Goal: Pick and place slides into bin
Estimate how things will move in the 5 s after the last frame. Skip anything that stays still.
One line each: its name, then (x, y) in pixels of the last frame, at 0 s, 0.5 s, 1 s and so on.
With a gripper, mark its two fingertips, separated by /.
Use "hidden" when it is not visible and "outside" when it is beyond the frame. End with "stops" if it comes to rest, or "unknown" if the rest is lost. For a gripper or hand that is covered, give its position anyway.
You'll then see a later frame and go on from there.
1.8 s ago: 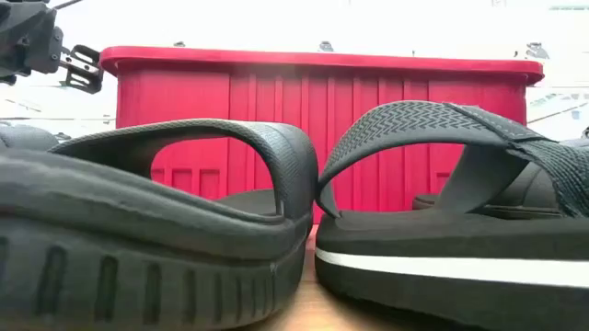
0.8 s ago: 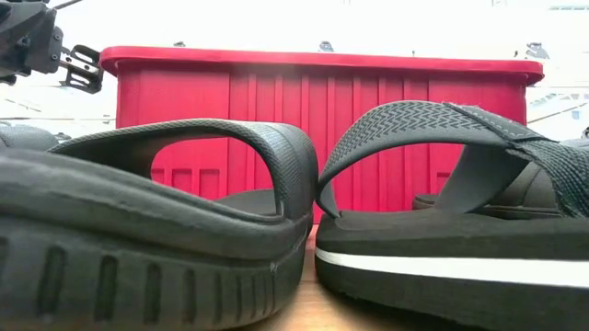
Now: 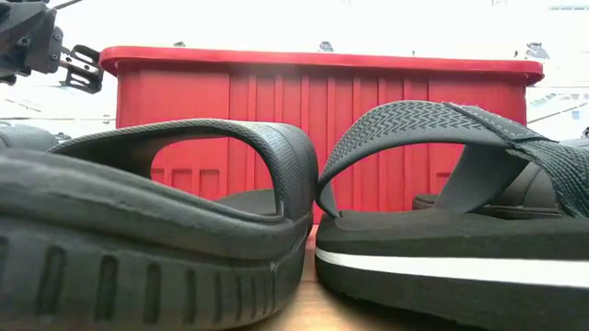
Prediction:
robot's left gripper: (47, 3)/outside (47, 3)/outside (47, 3)/outside (47, 3)/outside (47, 3)/outside (47, 3)/outside (74, 3)/outside outside outside outside outside

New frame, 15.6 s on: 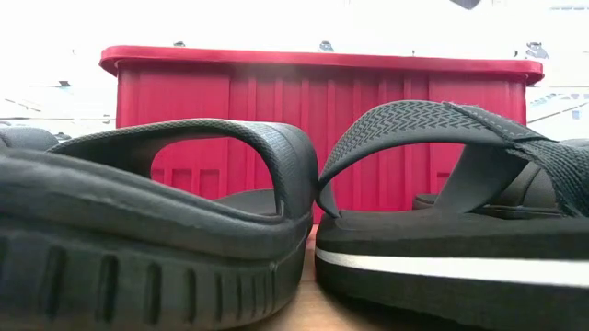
black slide: (466, 1) (419, 29) (372, 57) hidden hidden hidden hidden hidden hidden hidden hidden
robot's right gripper: outside outside (354, 35)/(354, 35) (345, 83)/(345, 83) (342, 84)/(342, 84) (364, 120)/(364, 120) (385, 142)/(385, 142) (387, 160)/(387, 160) (387, 160)/(386, 160) (389, 160)/(386, 160) (370, 115)/(369, 115)

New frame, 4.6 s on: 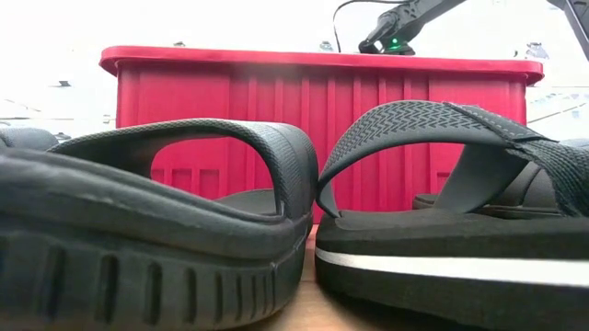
black ribbed slide: (152, 225) (152, 225) (152, 225) (152, 225) (152, 225) (152, 225) (152, 225) (152, 225) (152, 225) (152, 220) (154, 206)
dark gray slide: (22, 182) (22, 182) (22, 182) (22, 182) (22, 182) (22, 182) (22, 182) (20, 180) (17, 177) (18, 163) (24, 131)
robot's left gripper: outside outside outside outside outside outside outside (0, 144)/outside outside outside outside
robot's right gripper: (389, 160)/(386, 159) (366, 95)/(366, 95) (384, 14)/(384, 14) outside outside outside outside outside stops

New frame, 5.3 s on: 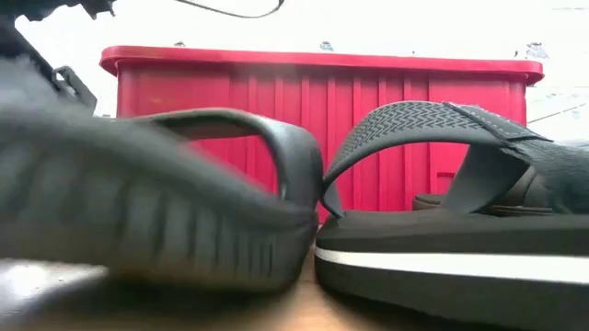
black ribbed slide: (155, 198) (156, 205) (158, 212) (159, 218) stops
dark gray slide: (28, 112) (108, 73) (188, 33) (252, 2) hidden hidden hidden hidden hidden hidden hidden
robot's left gripper: outside outside outside outside (303, 89)/(303, 89) (324, 143)/(324, 143) (332, 150)/(332, 150) (322, 156)/(322, 156) (329, 156)/(329, 156) (330, 155)/(326, 157) (340, 150)/(337, 152)

